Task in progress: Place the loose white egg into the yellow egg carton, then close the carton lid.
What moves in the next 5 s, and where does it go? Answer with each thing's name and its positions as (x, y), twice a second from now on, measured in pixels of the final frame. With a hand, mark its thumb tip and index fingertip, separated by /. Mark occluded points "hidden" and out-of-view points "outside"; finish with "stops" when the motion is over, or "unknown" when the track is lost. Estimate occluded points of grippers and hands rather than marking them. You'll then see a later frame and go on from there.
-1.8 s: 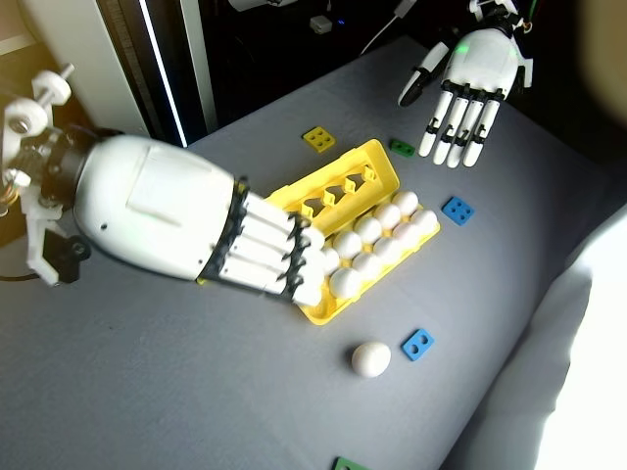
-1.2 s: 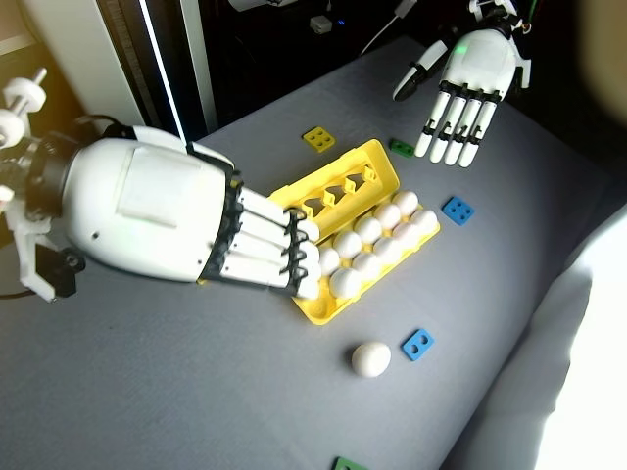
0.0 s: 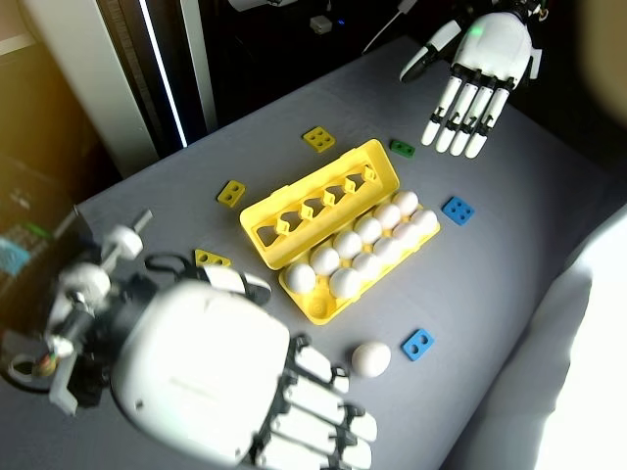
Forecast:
left robot hand: (267, 293)/(343, 386) (305, 313)/(364, 387) (343, 333)/(386, 388) (380, 353)/(408, 389) (389, 356)/(417, 387) (395, 354)/(425, 383) (401, 349)/(431, 379) (396, 348)/(424, 378) (384, 347)/(410, 380) (377, 345)/(402, 378) (373, 345)/(396, 376)
right robot hand: (403, 79)/(426, 143) (398, 77)/(416, 141) (393, 75)/(406, 139) (388, 72)/(396, 137) (384, 72)/(392, 136) stops

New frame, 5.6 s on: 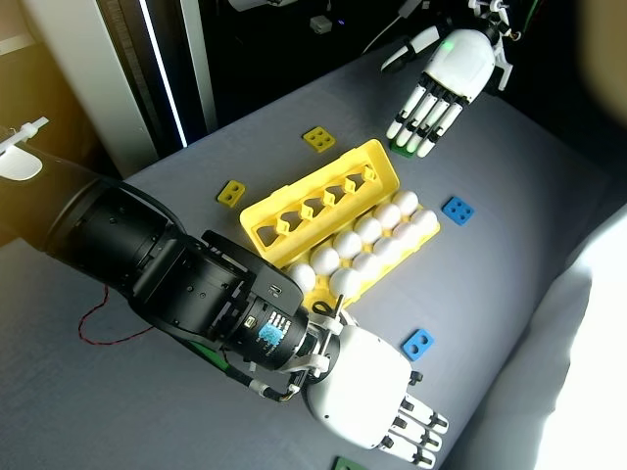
left robot hand: (367, 344)/(390, 373) (366, 344)/(387, 371) (362, 346)/(383, 371) (362, 346)/(381, 370) (362, 346)/(381, 370) (362, 346)/(381, 370) (352, 342)/(372, 368) (344, 317)/(366, 341) (333, 276)/(358, 300) (315, 280)/(338, 300) (315, 281)/(338, 300)

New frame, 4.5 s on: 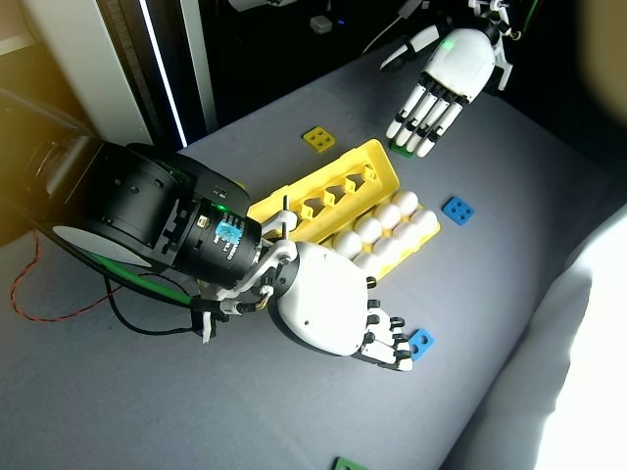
yellow egg carton lid: (319, 204) (319, 204) (319, 204) (319, 204) (319, 204) (319, 204) (319, 204) (319, 204) (321, 202) (324, 200) (336, 205)
left robot hand: (315, 280)/(338, 300) (315, 281)/(338, 300) (313, 282)/(340, 293) (312, 281)/(342, 291) (310, 258)/(355, 273) (316, 228)/(364, 240) (321, 204)/(379, 217) (332, 181)/(408, 205) (306, 160)/(399, 203) (253, 141)/(361, 206) (224, 124)/(340, 198)
right robot hand: (382, 69)/(390, 136) (382, 69)/(390, 136) (382, 69)/(390, 136) (382, 69)/(390, 136) (382, 69)/(390, 136) (380, 69)/(388, 136) (372, 74)/(378, 138) (360, 79)/(365, 143) (353, 81)/(356, 145) (348, 81)/(350, 146) (348, 80)/(351, 147)

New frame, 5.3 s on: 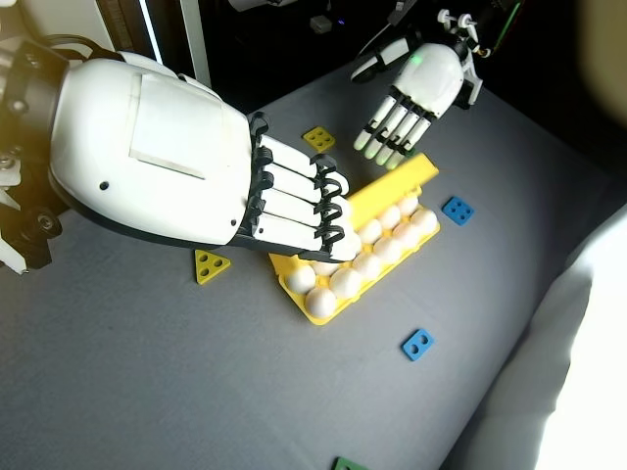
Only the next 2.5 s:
yellow egg carton lid: (351, 214) (363, 247) stops
right robot hand: (353, 79)/(358, 148) (376, 106)/(399, 173) (372, 116)/(394, 180) (386, 82)/(404, 144) (400, 40)/(419, 99) (395, 40)/(411, 102)

